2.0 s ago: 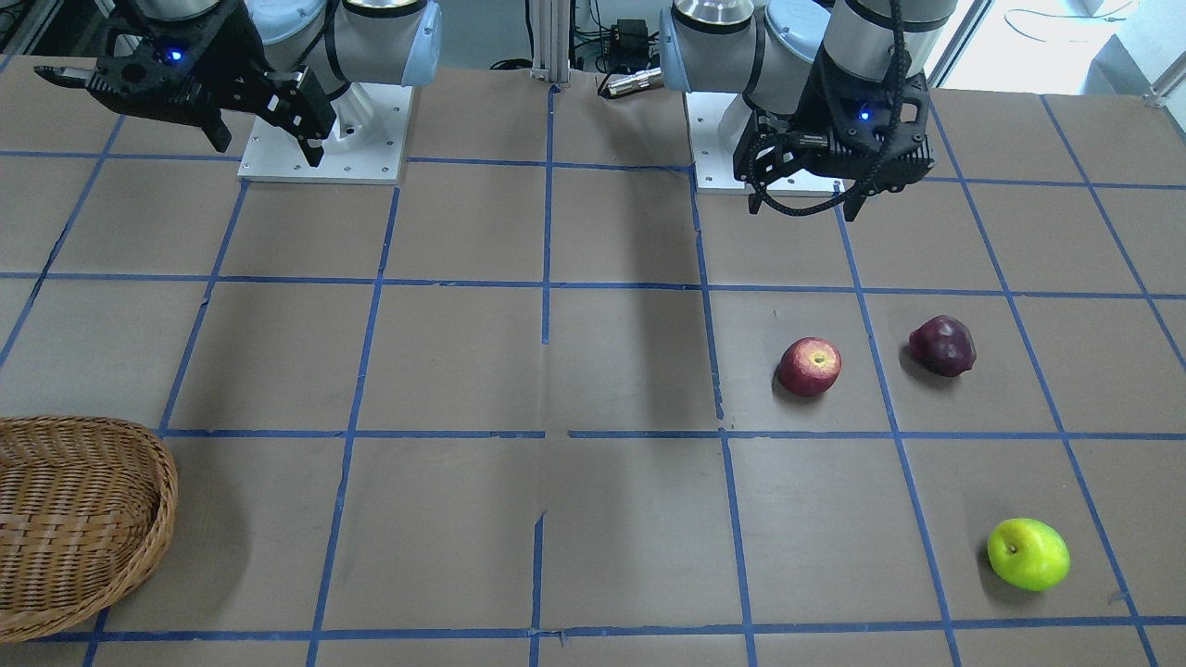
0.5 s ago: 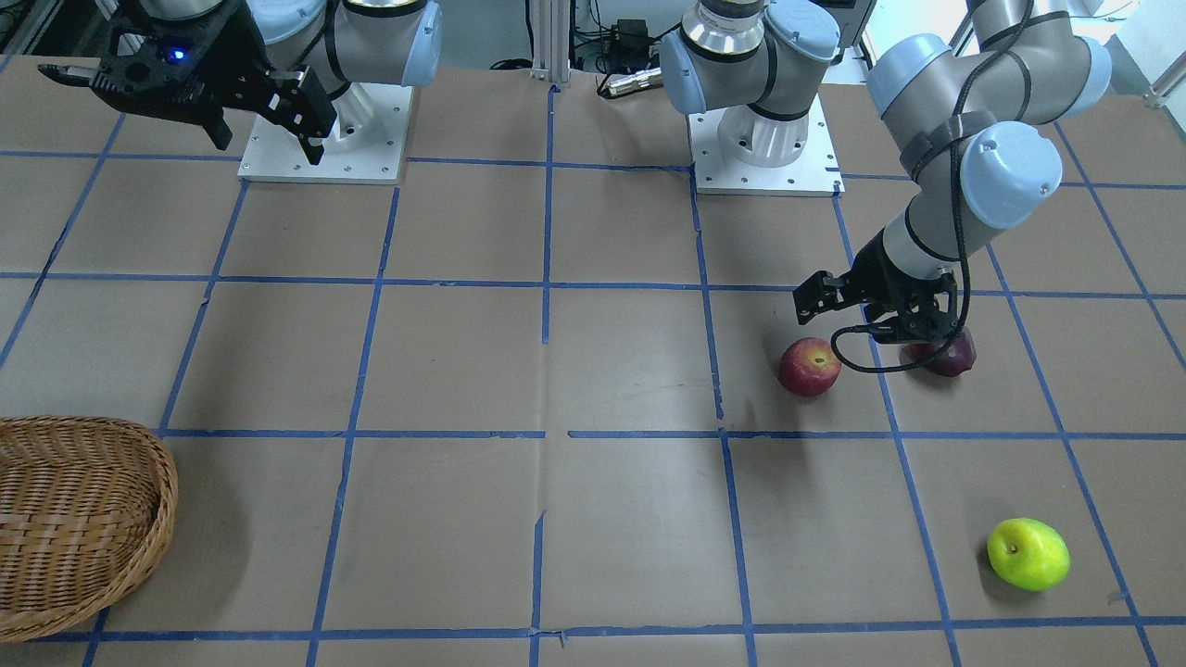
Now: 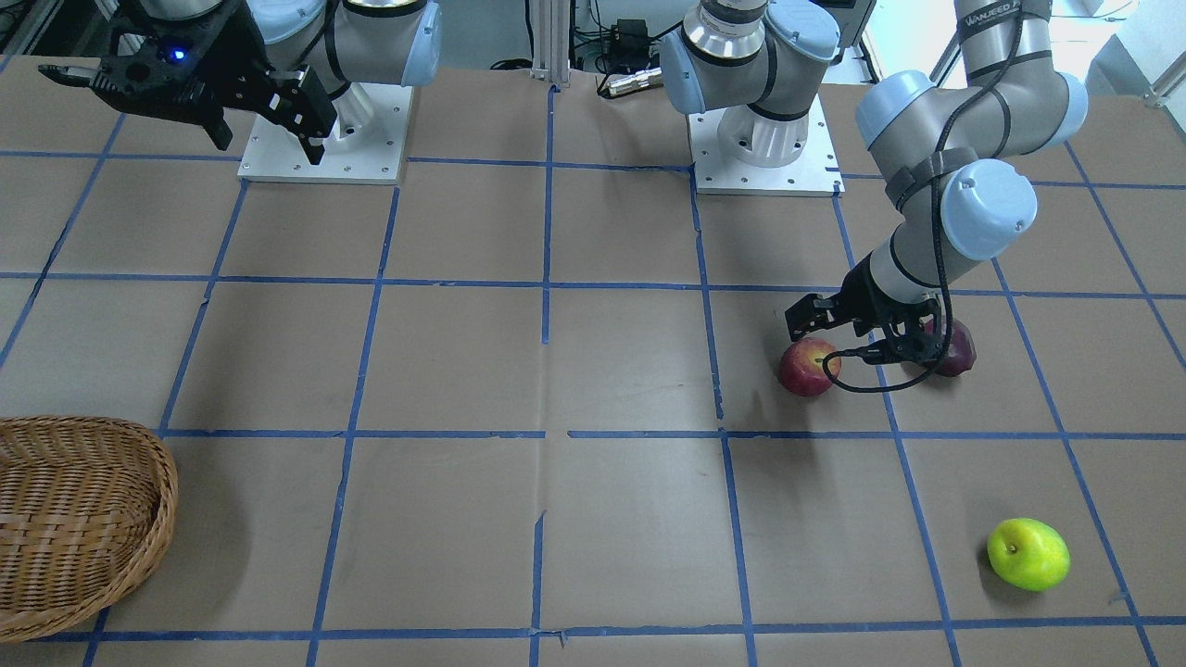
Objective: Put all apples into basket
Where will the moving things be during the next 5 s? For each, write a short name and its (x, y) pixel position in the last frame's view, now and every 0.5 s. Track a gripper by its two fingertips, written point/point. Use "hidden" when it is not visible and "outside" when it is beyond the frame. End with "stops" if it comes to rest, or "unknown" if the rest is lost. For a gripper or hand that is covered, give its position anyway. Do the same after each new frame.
red apple: (808, 367) (810, 368) (804, 369) (721, 374) (628, 375) (574, 380) (550, 388) (543, 391) stops
robot's left gripper: (851, 332)/(792, 337) (843, 349)/(786, 354) (837, 358)/(789, 361) (776, 362)/(730, 365) (642, 362)/(591, 362) (584, 361)/(533, 365) (611, 373)/(545, 379) (798, 345)/(730, 353) (940, 304)/(888, 323) (963, 311)/(918, 331) (965, 324)/(917, 340)
robot's right gripper: (317, 161)/(233, 147) (317, 162)/(233, 148) (316, 166)/(231, 152) (316, 167)/(231, 154) (318, 173)/(234, 160) (317, 178)/(234, 164) (325, 226)/(245, 211) (359, 286)/(292, 259) (477, 351)/(421, 317) (550, 380)/(494, 348) (568, 399)/(513, 366)

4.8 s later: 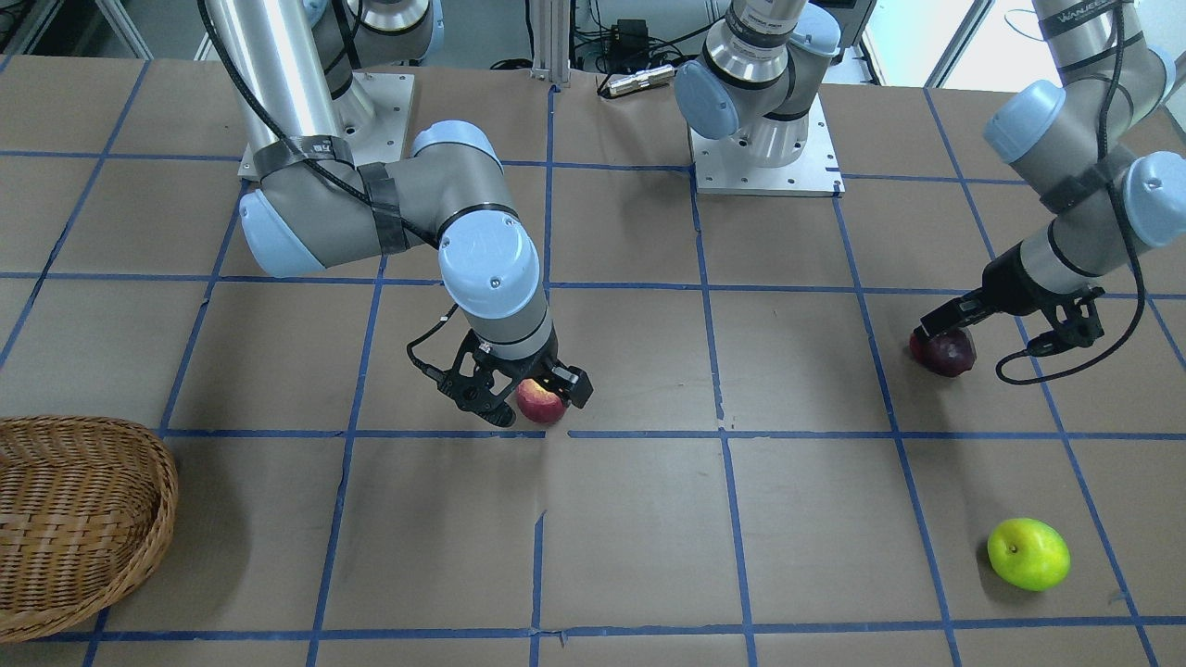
red apple: (543, 395) (540, 395) (536, 396) (506, 398) (349, 416) (128, 452) (17, 491) (6, 519) (4, 531) (1, 543) (0, 550)
dark purple apple: (941, 345) (941, 345) (941, 345) (941, 345) (945, 345) (953, 347) (922, 356) (834, 370) (716, 380) (598, 391) (534, 394)
robot's left gripper: (965, 319)/(918, 337) (964, 330)/(915, 345) (962, 331)/(912, 344) (966, 333)/(915, 344) (970, 331)/(917, 341) (971, 338)/(921, 344) (942, 347)/(890, 351) (742, 361)/(687, 373) (599, 348)/(543, 359) (574, 367)/(515, 377) (654, 381)/(585, 386)
robot's right gripper: (566, 395)/(510, 362) (568, 401)/(513, 369) (562, 404)/(512, 373) (538, 404)/(494, 375) (373, 439)/(320, 409) (121, 469)/(57, 444) (15, 513)/outside (33, 553)/outside (39, 512)/outside (29, 506)/outside (17, 498)/outside

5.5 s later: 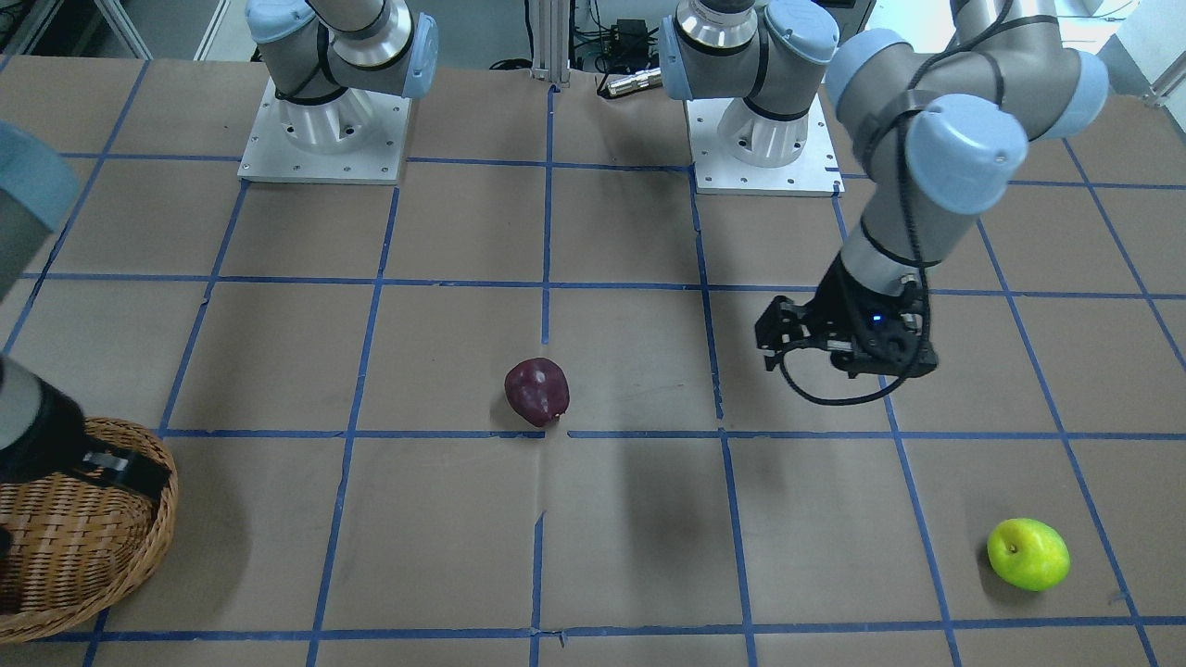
dark purple apple: (537, 389) hidden hidden hidden hidden hidden hidden (438, 433) (236, 471) (96, 482) (19, 483)
green apple: (1027, 554) (1027, 554) (1027, 554) (1027, 554) (1027, 554) (1027, 554) (1031, 553) (988, 545) (873, 527) (650, 496) (525, 473)
robot's left gripper: (841, 373)/(767, 366) (1013, 392)/(938, 367) (1064, 457)/(994, 432) (1116, 525)/(1045, 507) (1115, 554)/(1047, 539) (1082, 555)/(1020, 544) (1067, 557)/(1011, 549) (1035, 545)/(987, 539) (837, 521)/(782, 527) (606, 494)/(548, 504) (553, 454)/(496, 461)
robot's right gripper: (154, 489)/(67, 462) (429, 474)/(357, 443) (553, 433)/(480, 421) (573, 406)/(505, 404) (576, 399)/(510, 401) (577, 382)/(514, 387) (564, 386)/(503, 390) (491, 415)/(424, 416) (201, 474)/(123, 462) (74, 485)/outside (37, 507)/outside

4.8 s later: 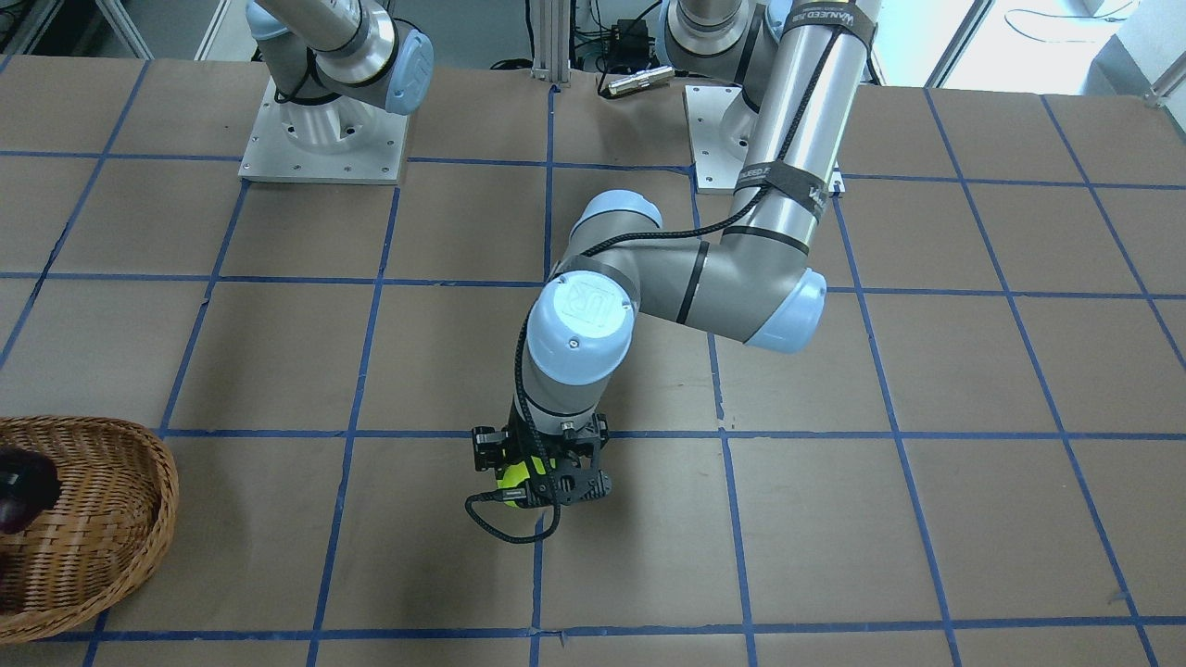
dark purple apple: (17, 487) (22, 478) (26, 472) hidden (32, 469) stops
green apple: (524, 478) (527, 467) (529, 458) (530, 456) (530, 456) (531, 458) (533, 460) (522, 463) (456, 471) (389, 479) (266, 487)
robot's left gripper: (559, 466)/(502, 473) (559, 446)/(491, 453) (619, 426)/(540, 432) (741, 373)/(658, 369) (817, 309)/(733, 301) (835, 271)/(744, 261) (842, 251)/(746, 236) (883, 246)/(785, 232) (883, 241)/(786, 228) (873, 244)/(778, 232) (876, 248)/(781, 235)
robot's right gripper: (50, 499)/outside (34, 496)/outside (67, 486)/outside (297, 496)/(229, 457) (478, 481)/(416, 439) (564, 465)/(503, 432) (566, 462)/(502, 435) (570, 452)/(501, 442) (570, 456)/(506, 448) (525, 469)/(468, 462) (266, 483)/(199, 470)

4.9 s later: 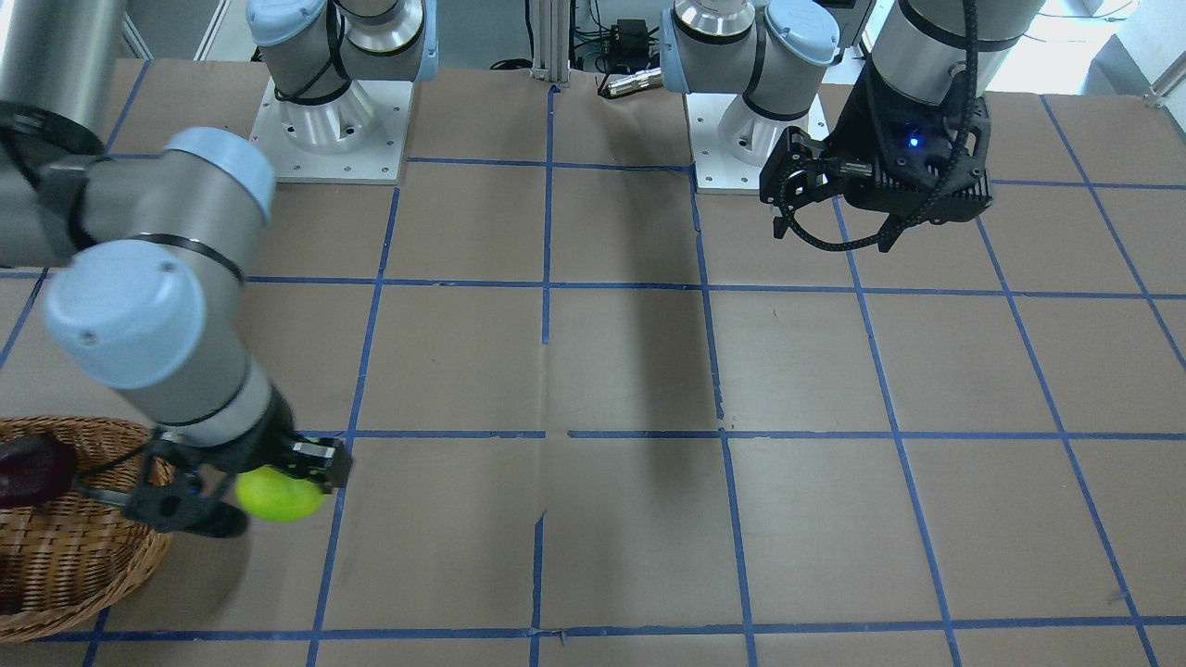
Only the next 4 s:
dark purple apple: (32, 469) (22, 471) (13, 474) stops
green apple: (280, 485) (194, 492) (108, 499) (96, 495) (99, 489) stops
robot's right gripper: (315, 483)/(249, 470) (113, 481)/(43, 468) (105, 485)/(31, 472) (91, 470)/(3, 455) (146, 363)/(53, 345) (298, 273)/(209, 250) (311, 211)/(221, 195) (306, 199)/(218, 183) (309, 196)/(223, 179)

